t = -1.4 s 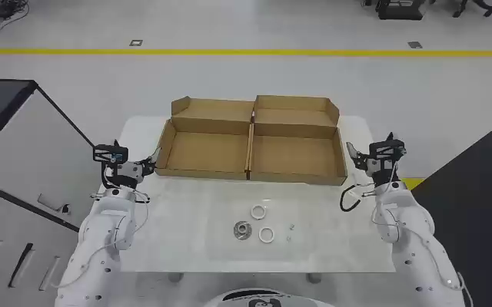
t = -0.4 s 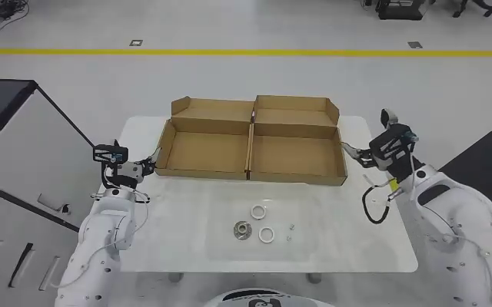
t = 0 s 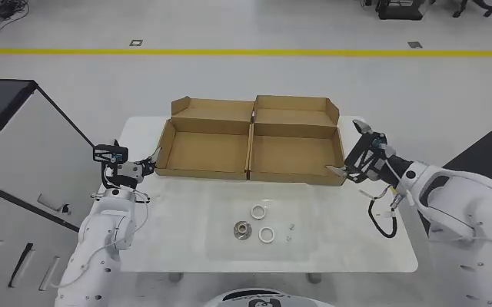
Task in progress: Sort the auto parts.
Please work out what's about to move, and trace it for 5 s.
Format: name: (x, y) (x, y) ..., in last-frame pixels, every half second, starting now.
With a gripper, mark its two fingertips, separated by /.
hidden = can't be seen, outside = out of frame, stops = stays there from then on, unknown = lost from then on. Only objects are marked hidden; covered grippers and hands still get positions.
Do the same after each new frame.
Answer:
robot's right gripper: (323, 172)/(355, 121) (309, 182)/(329, 127) (297, 198)/(302, 141) (308, 220)/(304, 165) (312, 228)/(305, 176) (305, 235)/(296, 183) (301, 237)/(293, 187) (298, 239)/(291, 190) (295, 239)/(291, 192) (293, 232)/(291, 199) (291, 230)/(289, 208)

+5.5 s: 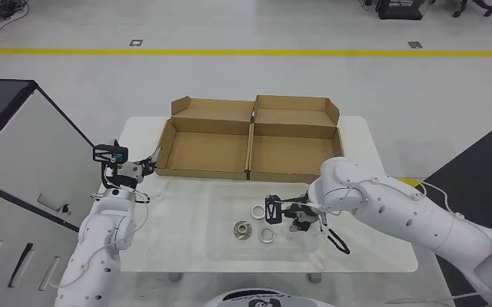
small silver bolt: (292, 227) (292, 227) (290, 226) (287, 218) (282, 205) (278, 201) (266, 203) (261, 183) (261, 177) stops
robot's right gripper: (293, 232)/(291, 213) (292, 230)/(291, 218) (289, 222)/(289, 222) (287, 214)/(287, 213) (284, 200)/(284, 199) (282, 195)/(282, 194) (269, 197)/(269, 196) (265, 173)/(265, 172) stops

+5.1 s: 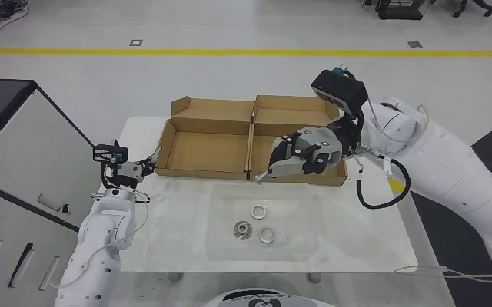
small silver bolt: (261, 177) (261, 177) (259, 177) (276, 186) (315, 185) (354, 183) (328, 182) (301, 180) (286, 181) (270, 182) (282, 182)
robot's right gripper: (266, 169)/(265, 169) (266, 169)/(265, 169) (263, 169)/(263, 169) (280, 176)/(279, 175) (299, 176)/(298, 175) (352, 171)/(350, 170) (326, 171)/(324, 171) (303, 171)/(302, 170) (350, 165)/(348, 165) (278, 173)/(277, 173) (320, 181)/(319, 181)

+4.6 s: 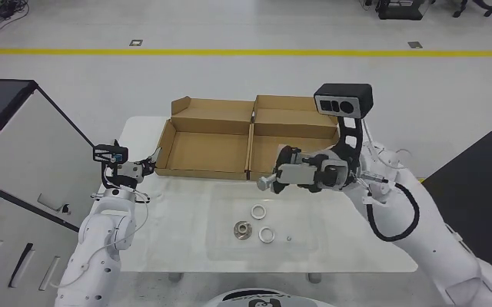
small silver bolt: (267, 182) (286, 182) (305, 182) (335, 183) (351, 189) (320, 163) (294, 132) (304, 124) (314, 116) (319, 123) (321, 138)
robot's right gripper: (271, 174)/(270, 174) (339, 181)/(337, 181) (309, 172)/(308, 172) (346, 175)/(344, 174) (349, 179)/(347, 178) (321, 157)/(319, 156) (296, 124)/(296, 124) (306, 122)/(307, 122) (319, 110)/(319, 110) (321, 117)/(321, 116) (323, 136)/(324, 136)

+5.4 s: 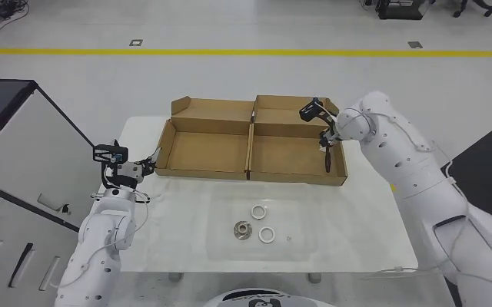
small silver bolt: (321, 148) (313, 157) (313, 160) (313, 160) (313, 160) (313, 160) (313, 160) (313, 160) hidden hidden hidden
robot's right gripper: (323, 142)/(323, 142) (315, 151)/(315, 151) (314, 156)/(314, 156) (308, 162)/(318, 153) (300, 157)/(328, 133) (308, 162)/(334, 130) (311, 180)/(334, 140) (311, 188)/(332, 146) (298, 202)/(312, 152) (292, 216)/(298, 164) (289, 223)/(292, 173)

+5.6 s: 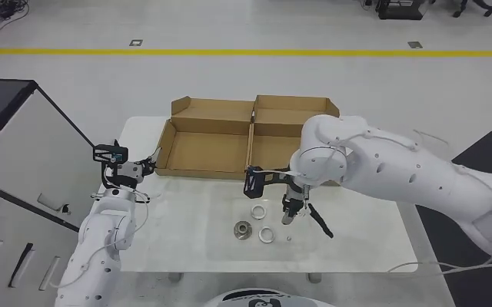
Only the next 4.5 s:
robot's right gripper: (286, 227)/(289, 178) (287, 232)/(282, 182) (282, 241)/(277, 192) (283, 243)/(279, 197) (284, 239)/(282, 213) (287, 245)/(285, 222) (287, 246)/(286, 227) (288, 244)/(287, 231) (289, 241)/(289, 233) (288, 232)/(288, 231)

